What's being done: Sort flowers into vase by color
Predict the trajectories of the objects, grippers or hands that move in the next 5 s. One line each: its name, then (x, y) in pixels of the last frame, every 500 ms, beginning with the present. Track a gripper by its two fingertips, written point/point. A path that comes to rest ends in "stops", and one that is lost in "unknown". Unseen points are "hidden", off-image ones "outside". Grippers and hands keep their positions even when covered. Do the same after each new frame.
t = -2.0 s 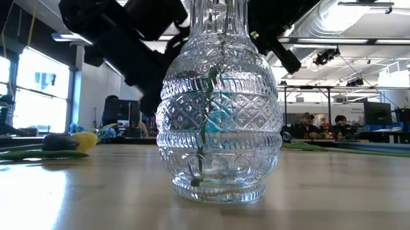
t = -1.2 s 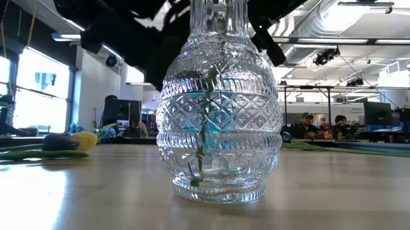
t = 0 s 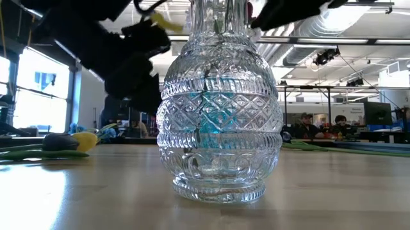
pale blue flower sprig: (206, 42) (202, 42) (193, 39) (190, 40) (189, 42) stops
robot's left gripper: (177, 122)/(179, 123) (180, 125)/(182, 125) (187, 120)/(189, 120) (190, 123)/(192, 123) (192, 137)/(195, 138) (188, 139)/(191, 141) (174, 148)/(177, 150) (169, 145)/(172, 148) (164, 121)/(166, 122) (163, 117)/(165, 118) (148, 89)/(151, 90)
robot's right gripper: (263, 34)/(254, 32) (263, 98)/(260, 102) (224, 107)/(227, 110) (213, 123)/(220, 120) (212, 125)/(220, 120) (217, 130)/(224, 123) (256, 128)/(259, 120) (306, 131)/(303, 125) (314, 144)/(319, 137) (305, 137)/(311, 136) (306, 138)/(312, 138)

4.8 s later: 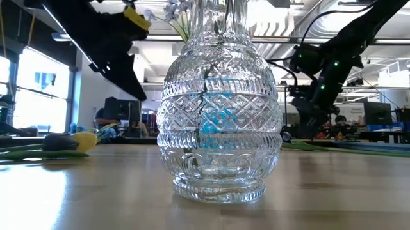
flower with thick green stem: (314, 146) (313, 144) (304, 131) (295, 42) hidden hidden hidden (220, 8) (218, 34) (215, 59) (213, 80)
robot's left gripper: (145, 98)/(146, 98) (155, 91)/(158, 91) (154, 87)/(156, 87) (153, 84)/(155, 84) (150, 70)/(152, 68) (157, 60)/(160, 58) (156, 61)/(159, 59) (156, 61)/(158, 60) (156, 61)/(158, 60) (156, 61)/(159, 59) (152, 68)/(156, 66)
robot's right gripper: (301, 136)/(307, 135) (301, 149)/(306, 149) (302, 126)/(302, 126) (285, 17)/(285, 17) outside outside outside outside outside outside outside/(266, 14)

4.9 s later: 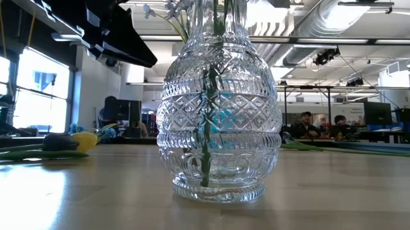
leafy blue flower sprig: (96, 134) (96, 134) (96, 134) (96, 134) (96, 134) (96, 134) (98, 135) (103, 136) (114, 124) (125, 138) (128, 138)
dark tulip with green leaves: (93, 138) (93, 138) (93, 138) (93, 138) (93, 138) (93, 138) (95, 138) (100, 139) (114, 127) (123, 141) (126, 141)
robot's left gripper: (154, 64)/(157, 62) (89, 102)/(94, 103) (72, 127)/(85, 131) (79, 132)/(93, 136) (74, 136)/(88, 139) (72, 140)/(81, 142) (87, 120)/(96, 121) (86, 142)/(93, 144) (102, 124)/(102, 125) (104, 123)/(111, 123) (90, 133)/(98, 134)
robot's right gripper: outside (279, 95)/(286, 96) (265, 109)/(272, 113) (258, 101)/(264, 105) (255, 98)/(261, 103) (250, 89)/(257, 98) stops

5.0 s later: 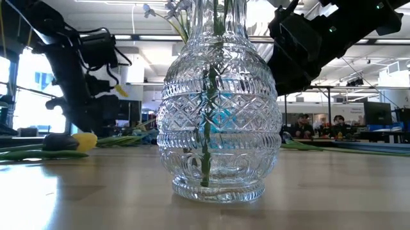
leafy blue flower sprig: (128, 138) (128, 133) (134, 119) (134, 135) (133, 140) stops
dark tulip with green leaves: (126, 141) (127, 139) (135, 124) (135, 138) (135, 142) stops
robot's left gripper: (90, 133)/(98, 134) (92, 141)/(93, 141) (120, 112)/(121, 111) (97, 125)/(104, 126) (101, 131)/(106, 131) (100, 147)/(104, 148) (111, 127)/(113, 127) (76, 137)/(81, 138) (75, 144)/(80, 146) (98, 135)/(103, 135) (96, 135)/(101, 137)

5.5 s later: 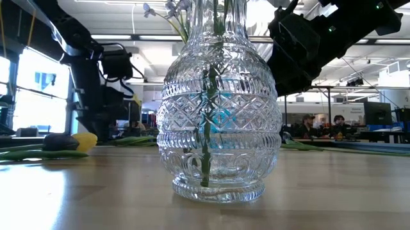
leafy blue flower sprig: (133, 140) (135, 139) (139, 119) (154, 27) (152, 27) hidden hidden hidden hidden (227, 6) (227, 5)
dark tulip with green leaves: (135, 142) (136, 142) (139, 128) (172, 42) (163, 131) (149, 141) stops
robot's left gripper: (100, 139)/(104, 140) (100, 148)/(103, 148) (112, 123)/(112, 123) (136, 50)/(136, 50) (133, 48)/(134, 48) outside outside outside outside outside outside
robot's right gripper: (250, 90)/(257, 99) (250, 90)/(257, 99) (250, 90)/(257, 99) (250, 90)/(257, 99) (250, 90)/(257, 99) (257, 54)/(261, 68) outside outside outside outside outside

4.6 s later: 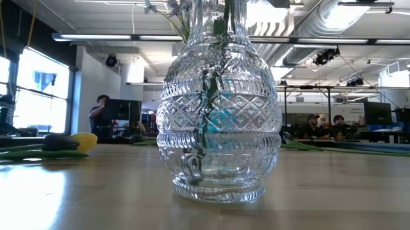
leafy blue flower sprig: (227, 6) (227, 4) (225, 5) (221, 20) (222, 49) (221, 52) (220, 55) stops
long-stemmed flower with green leaves: (324, 148) (324, 148) (324, 148) (324, 148) (324, 148) (324, 148) (324, 148) (324, 148) (324, 148) (283, 104) (269, 6)
robot's right gripper: outside outside outside outside outside outside (302, 49)/(306, 48) (293, 135)/(301, 134) (309, 155)/(314, 153) (265, 111)/(265, 111) outside

